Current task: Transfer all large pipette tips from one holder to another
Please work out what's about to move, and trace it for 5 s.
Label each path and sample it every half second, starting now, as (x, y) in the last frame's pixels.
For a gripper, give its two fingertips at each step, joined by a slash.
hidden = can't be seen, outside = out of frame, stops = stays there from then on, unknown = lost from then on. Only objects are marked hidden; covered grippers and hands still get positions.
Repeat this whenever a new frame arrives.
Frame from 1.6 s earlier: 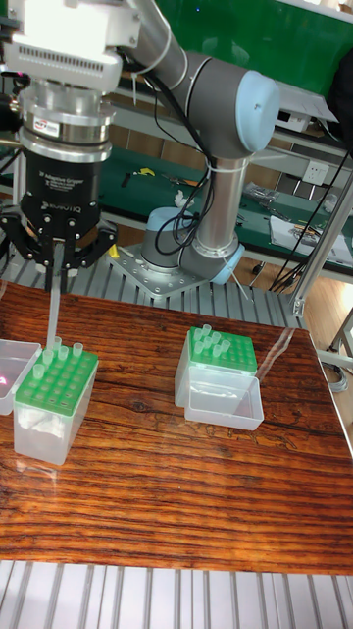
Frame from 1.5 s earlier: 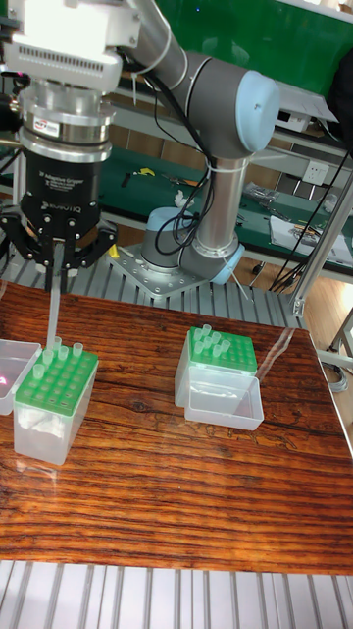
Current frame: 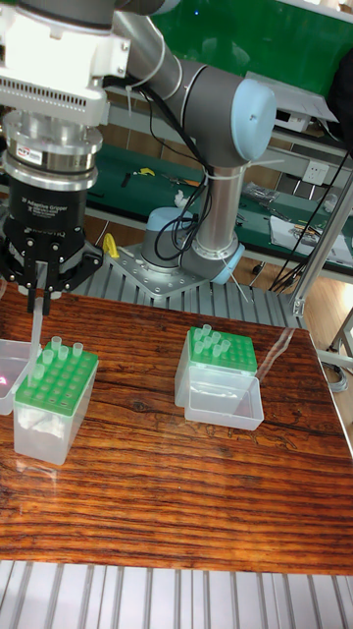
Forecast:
translucent large pipette tip: (36, 339) (36, 343) (36, 348) (35, 351) (32, 362) (30, 387) (28, 411) stops
black two-finger gripper: (30, 311)/(46, 314) (31, 316)/(47, 319) (31, 321)/(47, 324) (29, 325)/(45, 327) (26, 327)/(43, 329) (23, 329)/(44, 331) (20, 331)/(45, 333) (66, 331)/(87, 333) (115, 330)/(131, 332) (129, 324)/(144, 326) (146, 318)/(160, 321)

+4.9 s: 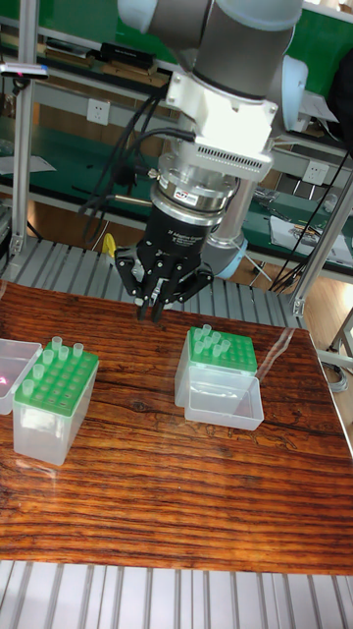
black two-finger gripper: (141, 319)/(155, 321) (169, 316)/(182, 319) (198, 314)/(210, 316) (199, 318)/(211, 320) (200, 323)/(212, 325) (201, 331)/(213, 333) (201, 333)/(215, 336) (200, 331)/(215, 335) (199, 329)/(215, 333) (197, 336)/(213, 339) (195, 342)/(212, 345)

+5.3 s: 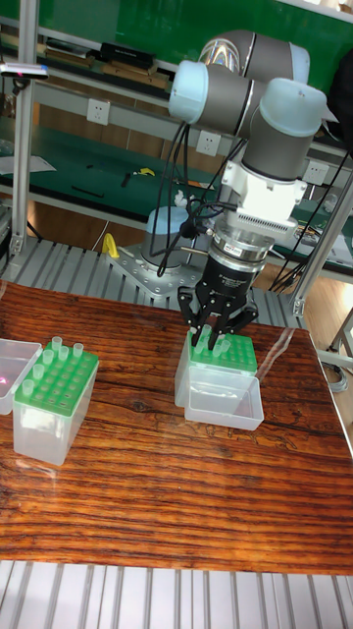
translucent large pipette tip: (192, 370) (192, 370) (192, 370) (192, 370) (192, 370) (193, 367) (194, 363) (194, 360) (206, 329) (201, 307) (183, 289)
black two-finger gripper: (194, 345)/(211, 349) (193, 346)/(210, 349) (192, 347)/(208, 350) (191, 349)/(206, 352) (192, 349)/(205, 352) (194, 344)/(206, 347) (196, 340)/(207, 342) (197, 336)/(208, 339) (210, 302)/(221, 304) (205, 277)/(216, 278) (187, 257)/(198, 259)

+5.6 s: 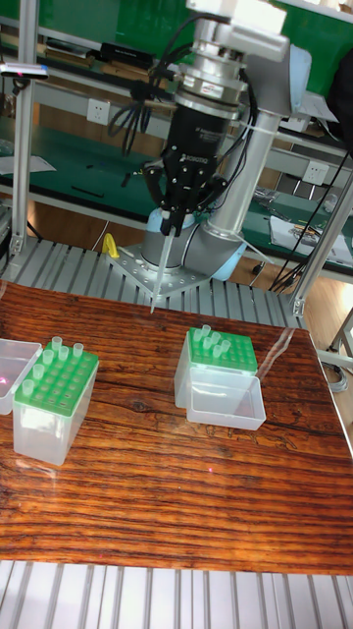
translucent large pipette tip: (163, 268) (152, 270) (141, 273) (117, 283) (96, 293) (85, 299) (76, 307) (70, 316) (64, 325) (62, 325) (60, 324)
black two-finger gripper: (165, 234)/(176, 236) (153, 235)/(165, 237) (141, 237)/(154, 239) (115, 246)/(129, 247) (93, 255)/(108, 257) (82, 262)/(97, 263) (73, 270)/(88, 272) (67, 281)/(82, 282) (60, 291)/(75, 293) (58, 292)/(73, 294) (56, 291)/(71, 293)

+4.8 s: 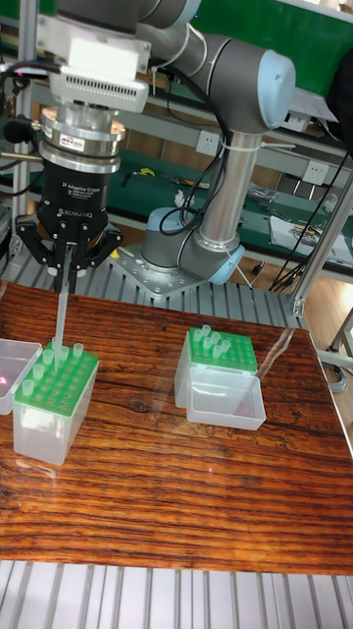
translucent large pipette tip: (61, 324) (59, 324) (57, 325) (57, 329) (57, 332) (56, 347) (54, 379) (53, 392) stops
black two-finger gripper: (57, 291)/(72, 293) (55, 292)/(70, 293) (53, 293)/(68, 294) (52, 296)/(67, 298) (52, 300)/(67, 302) (51, 303)/(68, 304) (51, 305)/(71, 305) (67, 304)/(87, 304) (94, 302)/(111, 301) (122, 299)/(136, 299) (144, 302)/(158, 302)

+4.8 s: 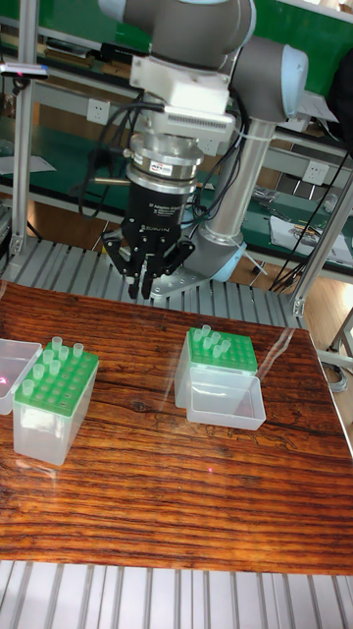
black two-finger gripper: (133, 298)/(146, 298) (162, 309)/(176, 309) (190, 319)/(205, 319) (206, 324)/(221, 324) (213, 328)/(227, 328) (220, 343)/(235, 343) (219, 352)/(235, 354) (215, 355)/(232, 357) (214, 356)/(231, 358) (212, 356)/(229, 358) (210, 355)/(227, 357)

